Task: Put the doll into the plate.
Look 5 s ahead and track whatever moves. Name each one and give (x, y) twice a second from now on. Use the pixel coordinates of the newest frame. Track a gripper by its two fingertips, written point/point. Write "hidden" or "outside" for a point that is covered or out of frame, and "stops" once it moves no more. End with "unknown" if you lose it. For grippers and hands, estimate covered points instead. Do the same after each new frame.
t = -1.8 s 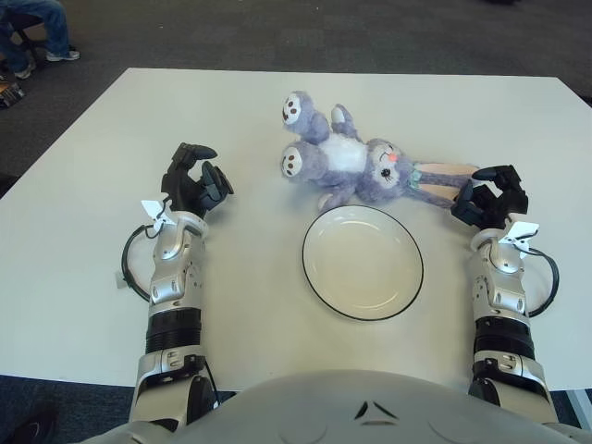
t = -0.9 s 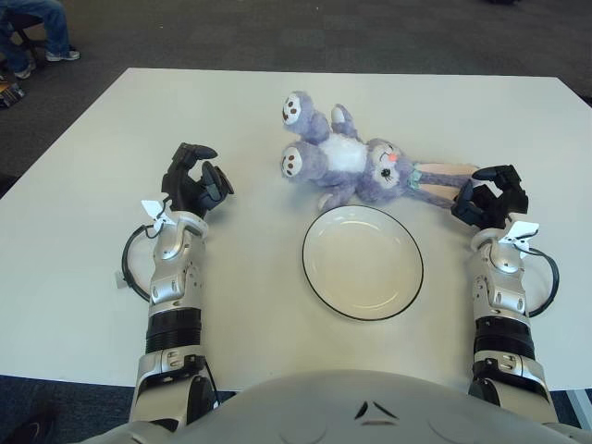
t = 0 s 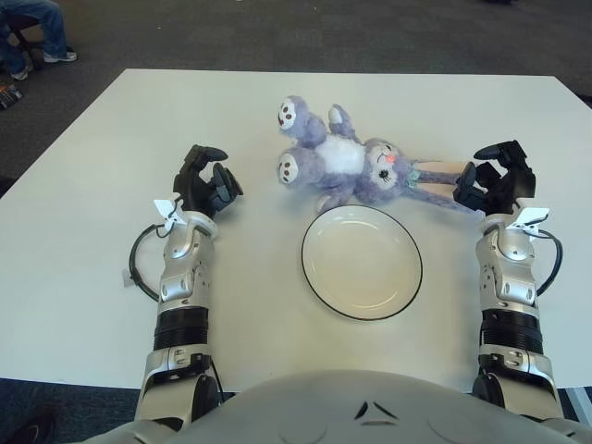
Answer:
right: (470, 163)/(474, 155) (458, 164)/(465, 149) (446, 165)/(456, 143) (434, 166)/(447, 137) (418, 177)/(431, 126) (406, 178)/(414, 109) (404, 179)/(401, 103) (403, 182)/(388, 108) (403, 184)/(379, 115) (401, 186)/(370, 126) (391, 188)/(361, 134)

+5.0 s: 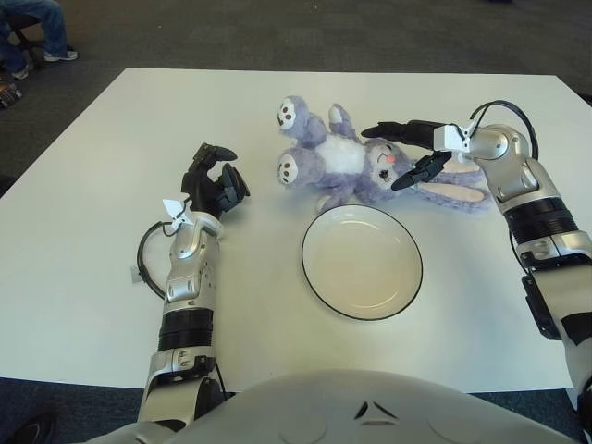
purple plush rabbit doll: (355, 161) (355, 161) (355, 158) (354, 155) (355, 153) (356, 152) (357, 152) (359, 152) (362, 152) stops
left: (227, 165)/(238, 157) (227, 166)/(237, 158) (225, 166)/(235, 158) (224, 166)/(233, 158) (222, 166)/(231, 158) (220, 166)/(228, 157) stops
right: (391, 188)/(361, 134) (381, 188)/(354, 136) (375, 189)/(355, 136) (369, 190)/(355, 136) (367, 190)/(358, 135) (369, 190)/(363, 134) (371, 187)/(367, 137) (375, 186)/(371, 139) (377, 185)/(375, 140) stops

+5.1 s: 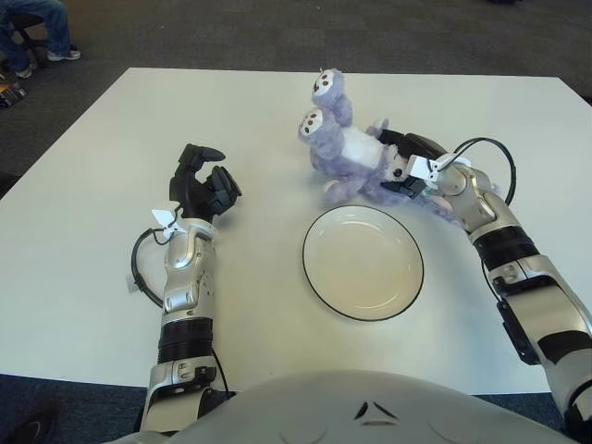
purple plush rabbit doll: (366, 151) (376, 147) (389, 126) (394, 109) (391, 120) (388, 130) (387, 142) (387, 153) (386, 164) (384, 171) (384, 177)
left: (216, 166)/(225, 157) (219, 167)/(228, 158) (220, 168)/(229, 160) (222, 167)/(230, 159) (225, 167)/(234, 159) (228, 167)/(237, 159) stops
right: (380, 184)/(378, 139) (388, 179)/(389, 135) (400, 165)/(404, 112) (403, 155)/(413, 94) (406, 168)/(409, 103) (408, 181)/(406, 111) (412, 195)/(407, 124) (419, 210)/(412, 144) (421, 219)/(417, 153) (420, 222)/(417, 157) (420, 226)/(418, 160)

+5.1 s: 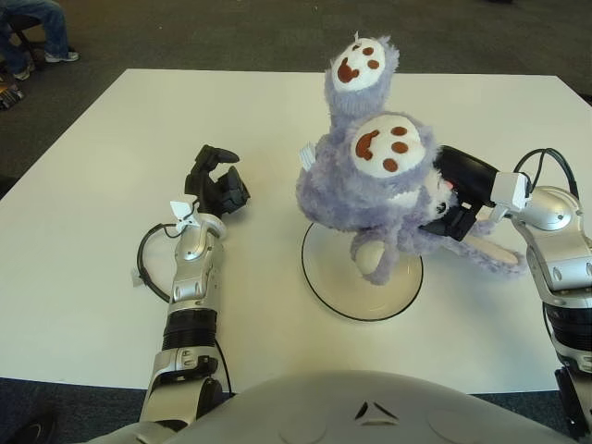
purple plush rabbit doll: (385, 179) (385, 185) (375, 192) (370, 199) (365, 206) (359, 212) (349, 216) (341, 222) (338, 229) (353, 241) (359, 246)
right: (420, 227)/(418, 161) (421, 232)/(413, 164) (417, 233)/(386, 163) (414, 237)/(378, 159) (410, 240)/(369, 154) (406, 242)/(365, 147) (402, 241)/(368, 136) (401, 238)/(368, 133) stops

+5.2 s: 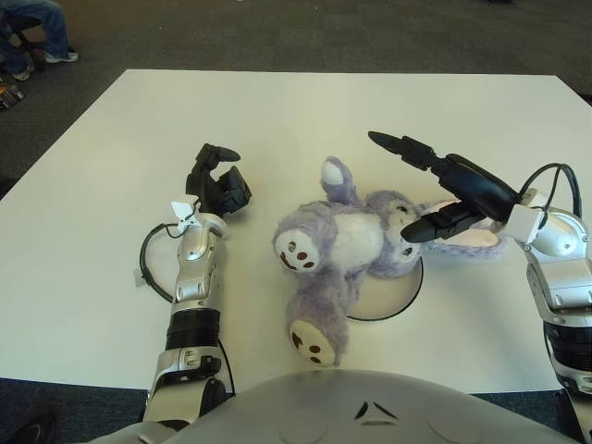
right: (401, 234)/(368, 133) (398, 228)/(371, 130) (407, 201)/(401, 114) (417, 174)/(430, 98) (432, 146)/(465, 83) (456, 126)/(473, 100) (476, 137)/(492, 137) (485, 141)/(495, 141) (490, 141)/(492, 136) (467, 149)/(467, 144) (443, 157)/(443, 151)

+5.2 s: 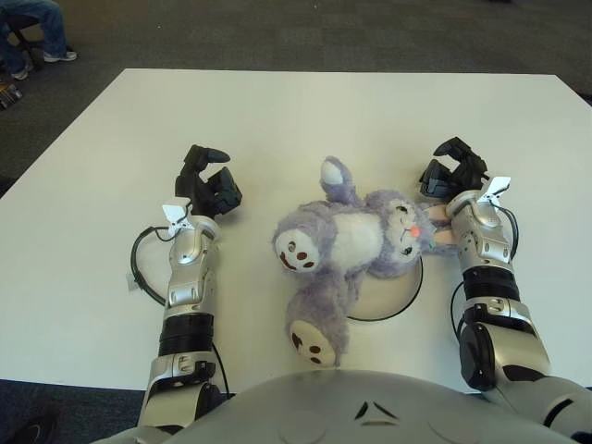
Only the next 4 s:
right: (434, 160)/(433, 154) (429, 161)/(428, 156) (424, 163)/(423, 157) (420, 164)/(419, 158) stops

